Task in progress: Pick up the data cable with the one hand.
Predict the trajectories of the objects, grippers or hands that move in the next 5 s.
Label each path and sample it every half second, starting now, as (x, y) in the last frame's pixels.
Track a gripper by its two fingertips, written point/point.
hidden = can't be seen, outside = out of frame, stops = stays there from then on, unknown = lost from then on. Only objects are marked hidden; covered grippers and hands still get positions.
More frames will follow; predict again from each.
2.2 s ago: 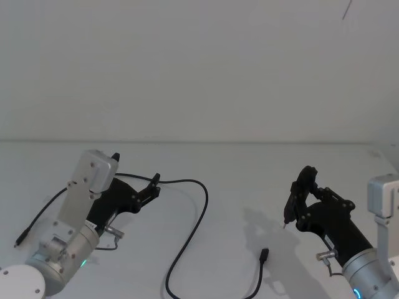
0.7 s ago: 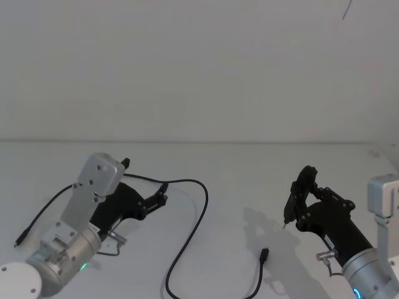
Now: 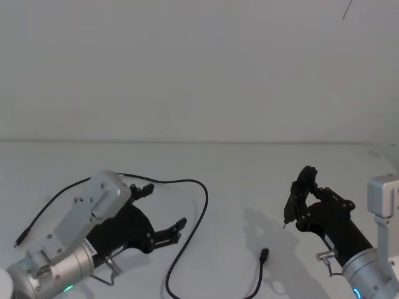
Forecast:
robot's left gripper: (156, 185)/(187, 220) (182, 219)/(206, 265) (196, 252)/outside (195, 260)/outside (201, 266)/outside (206, 277)/outside (207, 289)/(209, 296) (207, 291)/(207, 293) (207, 288)/(208, 290) (211, 274)/(212, 275) (222, 258)/(222, 260)

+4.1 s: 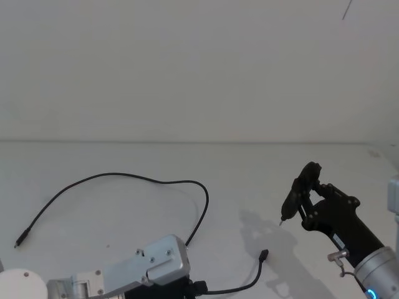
black data cable: (156, 226) (155, 225) (154, 224) (152, 222) (144, 217) (140, 213) (136, 210) (134, 208) stops
black electric test pen: (300, 191) (300, 191) (299, 191) (299, 191) (300, 192) (295, 200) (294, 207) (289, 215) (271, 226) (259, 230) (253, 231)
robot's left gripper: (207, 286)/(208, 287) (213, 270)/(214, 272) (223, 256)/(223, 258) (210, 242)/(211, 244) (186, 201)/(187, 203) (168, 172)/(169, 174) (154, 154)/(156, 155) (149, 148)/(151, 149) stops
robot's right gripper: (298, 179)/(309, 175) (298, 177)/(310, 173) (297, 178)/(308, 173) (297, 179)/(308, 175) (300, 179)/(310, 176) (293, 188)/(302, 186) (298, 195)/(305, 194) (294, 201)/(301, 201) (274, 212)/(279, 211) (261, 214)/(266, 214) (257, 213)/(262, 213)

